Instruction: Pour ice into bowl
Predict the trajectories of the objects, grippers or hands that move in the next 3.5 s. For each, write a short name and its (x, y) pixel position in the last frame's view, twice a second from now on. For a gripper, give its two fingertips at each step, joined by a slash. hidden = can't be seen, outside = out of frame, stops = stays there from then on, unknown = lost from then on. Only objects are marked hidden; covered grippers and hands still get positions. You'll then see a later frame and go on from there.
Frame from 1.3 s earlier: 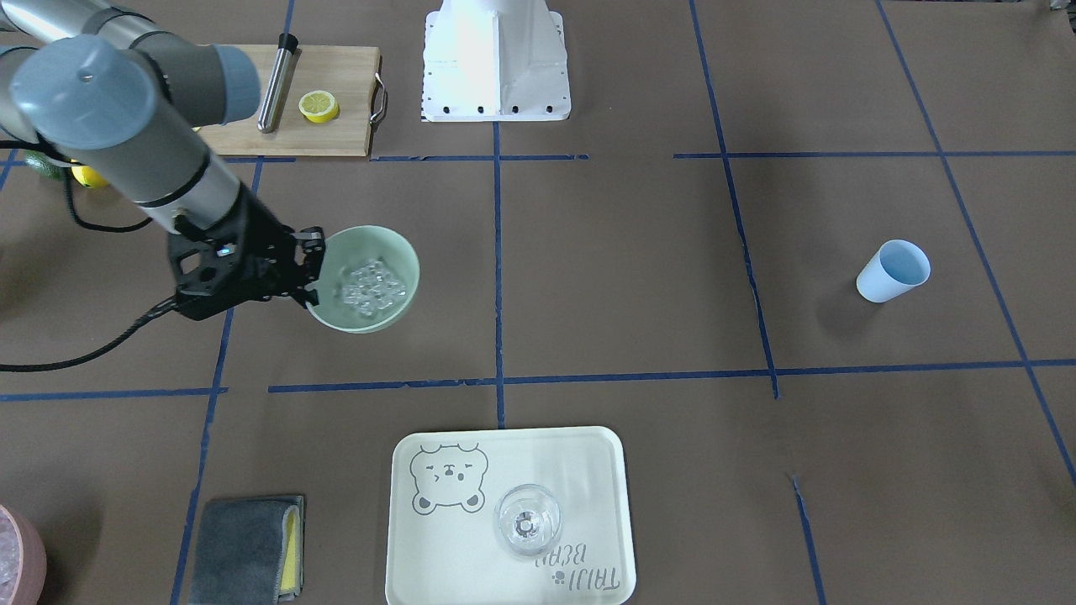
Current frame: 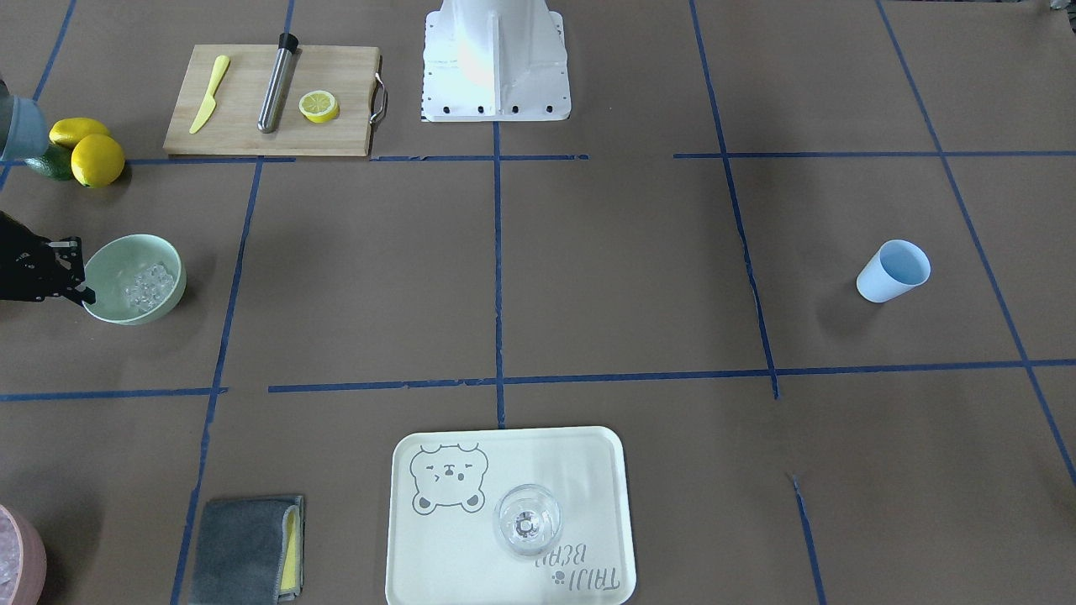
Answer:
robot's right gripper: (83, 299)/(80, 300) (65, 305)/(30, 319) outside outside outside stops

